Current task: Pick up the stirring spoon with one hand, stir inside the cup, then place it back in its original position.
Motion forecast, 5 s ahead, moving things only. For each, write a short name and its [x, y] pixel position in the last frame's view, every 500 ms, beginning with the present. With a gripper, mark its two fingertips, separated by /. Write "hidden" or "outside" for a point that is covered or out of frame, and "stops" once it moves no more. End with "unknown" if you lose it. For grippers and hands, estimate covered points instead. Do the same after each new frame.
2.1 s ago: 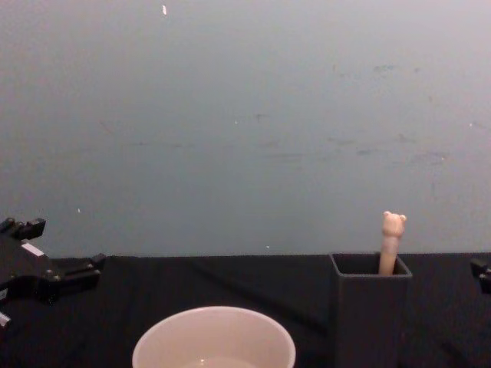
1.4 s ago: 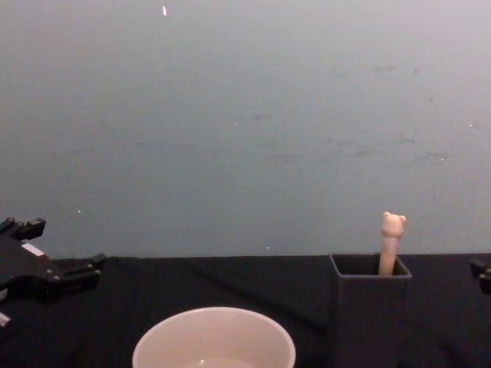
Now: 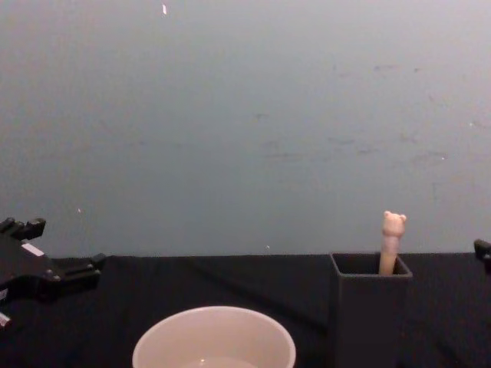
metal spoon with bear-shaped handle: [383, 293] [383, 293] [383, 293] [383, 293] [383, 293] [383, 293] [384, 293] [387, 291] [389, 291] [389, 286] [389, 257]
robot's right gripper: [483, 249]/outside [466, 265]/outside [413, 268]/[461, 238] [382, 248]/[429, 226] [368, 245]/[413, 227] [367, 245]/[412, 227] [371, 242]/[406, 228] [383, 237]/[397, 232] [386, 237]/[396, 233] [384, 233]/[393, 229] [385, 195]/[395, 192]

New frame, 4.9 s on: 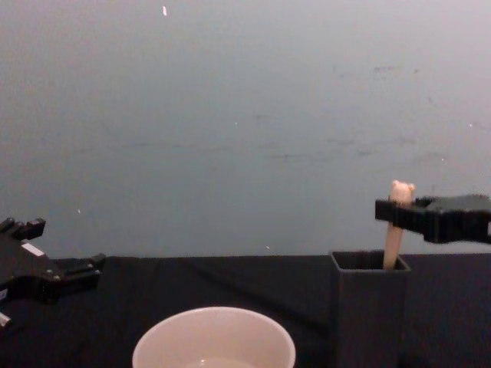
metal spoon with bear-shaped handle: [387, 268] [394, 212] [391, 157] [369, 127] [324, 138] [291, 188] [269, 239] [248, 272] [227, 301] [207, 311] [226, 294]
robot's right gripper: [383, 208]/[393, 204] [395, 152]/[405, 150] [396, 92]/[406, 91] [369, 56]/[379, 57] [319, 61]/[329, 62] [277, 109]/[287, 108] [252, 165]/[263, 162] [226, 206]/[237, 200] [203, 239]/[215, 231] [177, 254]/[190, 246] [199, 236]/[210, 229]

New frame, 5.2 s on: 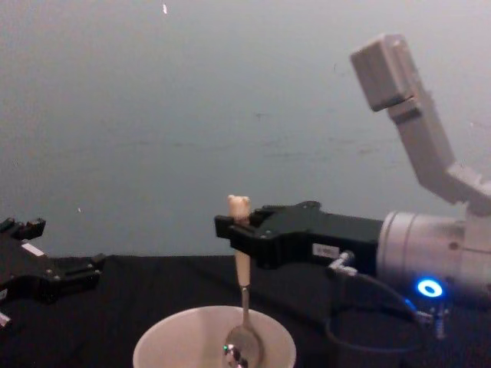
metal spoon with bear-shaped handle: [244, 284] [247, 304] [217, 325] [211, 322] [232, 309] [235, 320] [204, 329] [196, 314] [228, 303] [238, 316] [216, 330]
robot's right gripper: [223, 225]/[234, 218] [237, 242]/[247, 234] [196, 262]/[208, 253] [176, 251]/[189, 243] [208, 245]/[219, 238] [219, 256]/[231, 247] [171, 280]/[183, 270] [169, 258]/[182, 250] [214, 245]/[225, 237] [225, 261]/[237, 253] [188, 270]/[201, 261]

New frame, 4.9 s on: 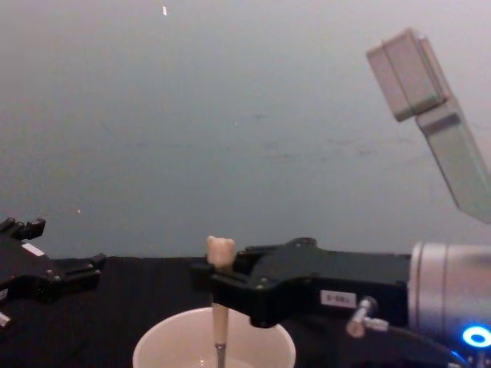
metal spoon with bear-shaped handle: [220, 334] [200, 314] [225, 297] [244, 287] [255, 248] [275, 192] [325, 159] [374, 160] [392, 188] [383, 236] [373, 278]
robot's right gripper: [199, 274]/[211, 264] [179, 256]/[192, 248] [214, 244]/[225, 237] [229, 227]/[241, 222] [245, 183]/[257, 180] [271, 128]/[283, 128] [326, 94]/[337, 95] [382, 91]/[392, 92] [391, 122]/[401, 121] [375, 183]/[385, 182] [369, 227]/[379, 224]

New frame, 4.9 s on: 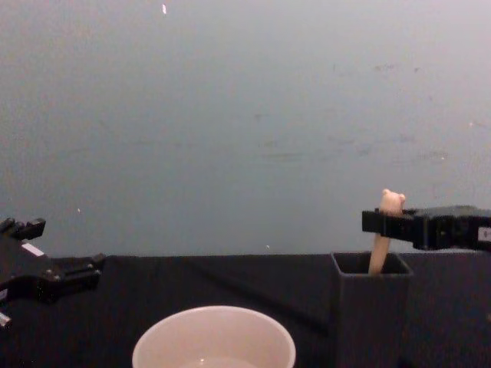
metal spoon with bear-shaped handle: [374, 276] [373, 287] [375, 293] [377, 294] stops
robot's right gripper: [370, 219]/[380, 217] [368, 240]/[378, 238] [369, 240]/[379, 238] [360, 240]/[382, 234] [353, 233]/[396, 223] [379, 145]/[431, 142] [450, 176]/outside [465, 280]/outside stops

